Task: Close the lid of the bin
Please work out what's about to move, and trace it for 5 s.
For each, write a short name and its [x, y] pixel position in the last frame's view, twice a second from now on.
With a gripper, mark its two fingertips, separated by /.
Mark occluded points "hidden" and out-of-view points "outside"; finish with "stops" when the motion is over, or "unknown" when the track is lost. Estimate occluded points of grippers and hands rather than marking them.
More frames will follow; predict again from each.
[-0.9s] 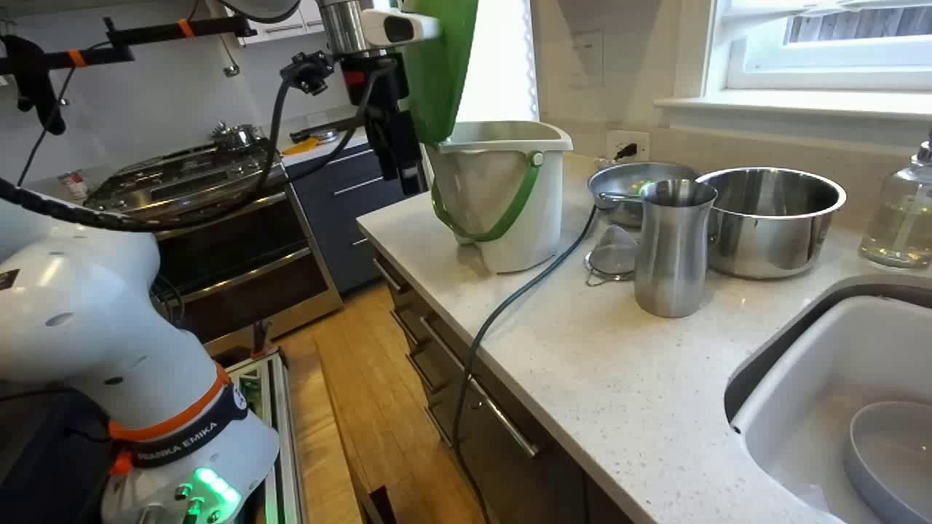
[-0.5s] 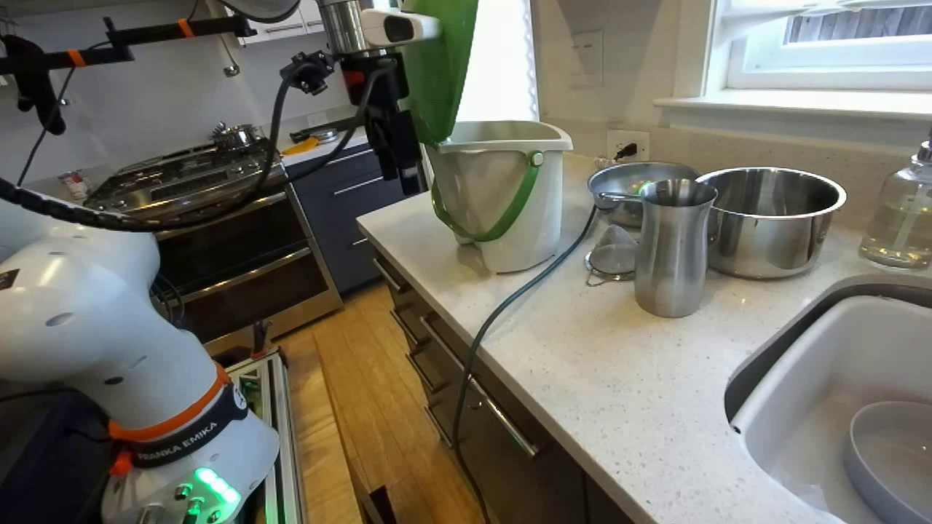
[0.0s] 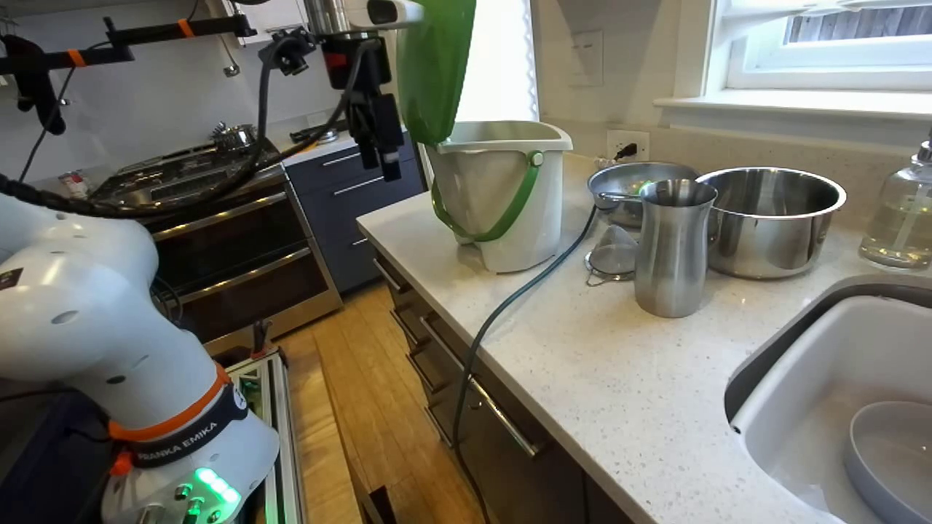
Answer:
green bin lid: [435, 61] [435, 61] [435, 61] [435, 61] [435, 61] [435, 61] [435, 61] [435, 61] [435, 61] [464, 69] [493, 123]
gripper: [393, 180]/[373, 170] [323, 134]/[314, 129] [286, 44]/[296, 66] outside/[295, 2] outside outside outside outside outside outside/[423, 12] [463, 4]/[433, 18]

